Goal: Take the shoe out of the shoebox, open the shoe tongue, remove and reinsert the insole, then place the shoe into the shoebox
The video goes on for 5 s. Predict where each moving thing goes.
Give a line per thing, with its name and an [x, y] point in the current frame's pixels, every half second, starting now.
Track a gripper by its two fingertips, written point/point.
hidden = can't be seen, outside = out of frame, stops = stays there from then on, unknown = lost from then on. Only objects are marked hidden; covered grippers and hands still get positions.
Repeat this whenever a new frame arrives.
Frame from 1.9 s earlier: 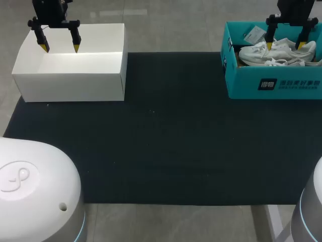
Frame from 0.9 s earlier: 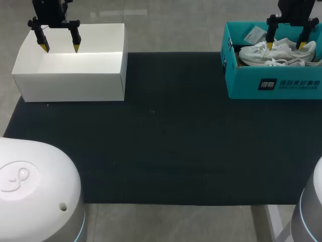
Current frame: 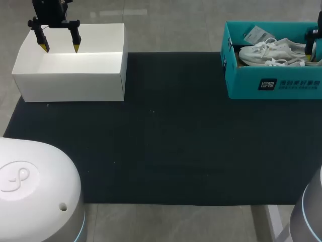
white sneaker: [284, 72] [284, 72] [284, 72] [285, 70] [286, 63] [288, 57] [277, 57] [265, 57] [254, 57] [225, 71] [201, 86]
robot's right gripper: [309, 60]/outside [309, 62]/outside [308, 70]/outside [315, 76]/outside outside outside outside outside [302, 53]/[305, 53] [268, 64]/[272, 64] [250, 77]/[253, 77]

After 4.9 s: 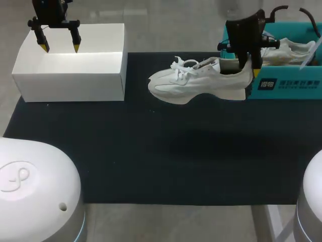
white sneaker: [202, 82] [196, 101] [191, 120] [186, 136] [188, 139] [190, 142] [191, 144] stops
dark insole with blue underside: hidden hidden hidden [187, 139] [189, 142] [190, 144] [192, 147] stops
robot's right gripper: [251, 76]/[254, 76] [239, 88]/[242, 88] [233, 112]/[236, 112] [229, 135]/[232, 135] [233, 145]/[236, 145] [222, 129]/[243, 131] [229, 92]/[258, 90] [244, 89]/[268, 81] [250, 92]/[263, 81] [263, 98]/[262, 84] [262, 99]/[261, 84]

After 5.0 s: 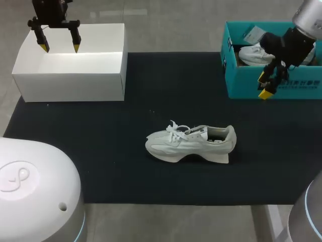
robot's left gripper: [50, 51]/[75, 51] [50, 51]/[75, 51] [50, 51]/[75, 51] [50, 51]/[75, 51] [50, 51]/[75, 51] [50, 51]/[75, 51] [50, 51]/[75, 51] [50, 51]/[75, 51] [50, 51]/[75, 51] [50, 51]/[75, 51] [61, 58]/[88, 59]
robot's right gripper: [262, 99]/[261, 84] [259, 96]/[259, 81] [256, 120]/[256, 101] [246, 139]/[248, 120] [238, 151]/[239, 132] [229, 155]/[229, 136] [221, 159]/[220, 141] stops

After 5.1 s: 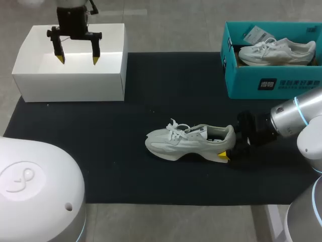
robot's left gripper: [66, 62]/[93, 63] [94, 81]/[121, 82] [125, 94]/[152, 99] [147, 106]/[174, 111] [168, 113]/[194, 121] [184, 121]/[209, 129] [178, 123]/[202, 130] [176, 121]/[193, 125] [185, 126]/[185, 126] [169, 116]/[169, 116] [153, 128]/[153, 128]

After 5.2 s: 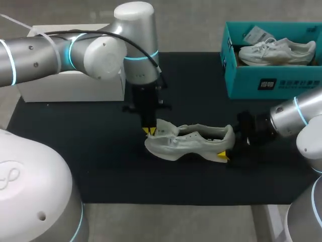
robot's left gripper: [150, 133]/[150, 133] [156, 120]/[169, 122] [160, 103]/[178, 113] [169, 96]/[177, 114] [177, 95]/[174, 112] [184, 108]/[183, 109] [186, 109]/[186, 109] [202, 131]/[202, 131] [208, 133]/[208, 133] [211, 133]/[211, 133] [207, 141]/[207, 141]

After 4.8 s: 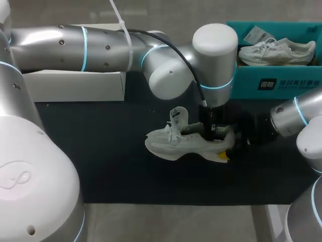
robot's left gripper: [209, 137]/[209, 137] [202, 146]/[202, 146] [202, 150]/[202, 150] [204, 147]/[203, 153] [206, 146]/[205, 150] [204, 143]/[203, 152] [205, 144]/[205, 150] [203, 148]/[203, 148] [203, 147]/[203, 147] [204, 141]/[204, 141] [201, 134]/[201, 134]

